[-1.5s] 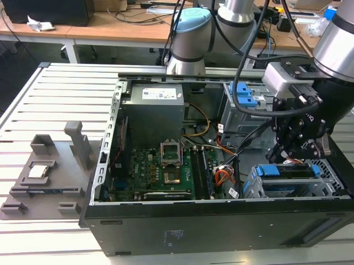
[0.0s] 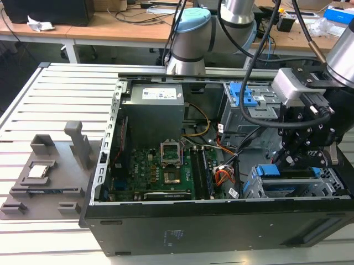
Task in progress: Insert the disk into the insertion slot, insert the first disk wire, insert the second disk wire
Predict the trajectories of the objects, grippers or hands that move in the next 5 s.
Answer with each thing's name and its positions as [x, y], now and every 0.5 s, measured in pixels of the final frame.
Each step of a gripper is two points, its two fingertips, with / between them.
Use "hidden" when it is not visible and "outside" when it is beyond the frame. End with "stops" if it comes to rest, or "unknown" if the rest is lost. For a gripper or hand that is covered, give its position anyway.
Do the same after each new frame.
gripper: [283, 160]/[284, 162] [285, 162]/[286, 164] [285, 160]/[286, 162] [287, 160]/[288, 162] [288, 162]/[289, 164] stops

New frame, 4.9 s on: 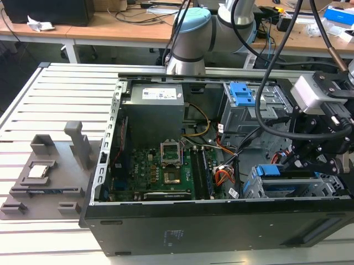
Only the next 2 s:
gripper: [290, 163]/[291, 165] [289, 161]/[292, 167] [291, 157]/[294, 163] [295, 153]/[295, 154] [298, 155]/[298, 156]

